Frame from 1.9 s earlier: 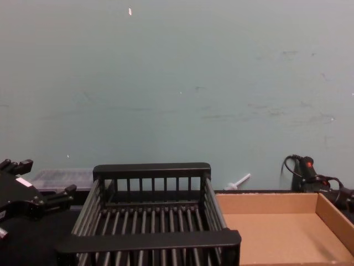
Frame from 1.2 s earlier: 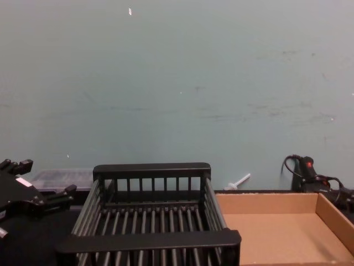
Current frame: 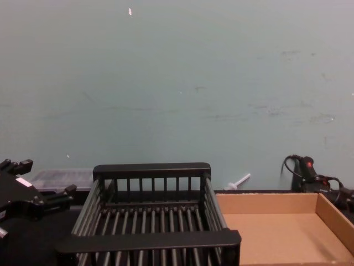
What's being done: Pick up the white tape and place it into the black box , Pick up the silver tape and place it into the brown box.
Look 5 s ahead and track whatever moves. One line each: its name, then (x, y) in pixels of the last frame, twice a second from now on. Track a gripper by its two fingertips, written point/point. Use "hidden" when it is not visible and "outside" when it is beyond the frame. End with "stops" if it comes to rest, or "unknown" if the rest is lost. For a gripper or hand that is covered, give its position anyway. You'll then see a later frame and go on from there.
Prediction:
right gripper: (342, 194)/(353, 171) (342, 192)/(353, 168) (345, 191)/(353, 168) (341, 207)/(353, 183) outside outside outside outside outside outside outside

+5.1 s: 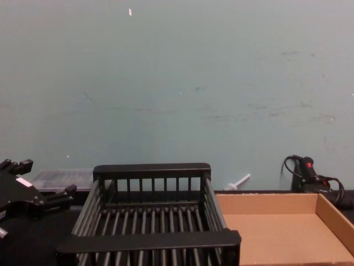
white tape roll: hidden hidden hidden hidden (320, 258) (298, 223) (275, 187) (244, 157) (195, 165) (176, 184) (176, 204)
right gripper: outside outside outside outside (340, 243)/(348, 237) (315, 207)/(323, 202) (290, 171)/(297, 166) (258, 142)/(265, 137) (209, 149)/(215, 144) (189, 167)/(195, 163) (185, 172)/(196, 164)

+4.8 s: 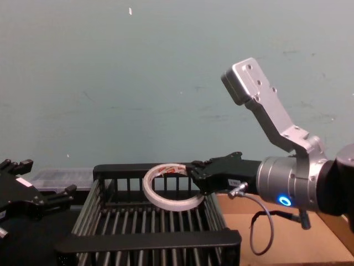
white tape roll: (174, 187) (179, 231) stops
right gripper: (187, 171)/(194, 166) (181, 175)/(199, 162) (175, 178)/(205, 158) (190, 178)/(226, 157) (220, 178)/(257, 157) (244, 205)/(282, 191) (267, 240)/(306, 233) outside outside outside outside

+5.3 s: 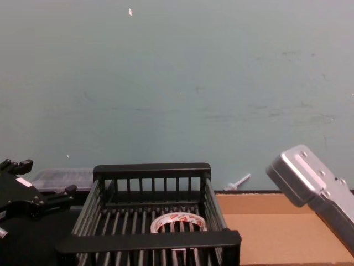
silver tape roll: hidden hidden hidden hidden hidden hidden (332, 232) (318, 225) (299, 217) (281, 208) (278, 229)
right gripper: outside outside outside outside outside outside (336, 218)/(346, 209) (321, 212)/(331, 205) (302, 205)/(311, 199) (283, 198)/(292, 193) (275, 197)/(291, 190)

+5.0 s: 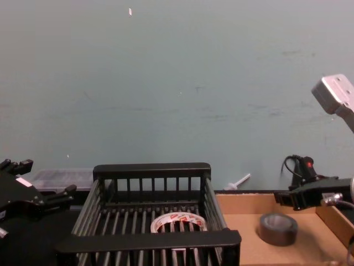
right gripper: (275, 197)/(291, 190) (268, 199)/(299, 183) (265, 201)/(303, 181) (273, 190)/(312, 172) (280, 180)/(322, 162) (288, 182)/(332, 161) (290, 188)/(334, 166) stops

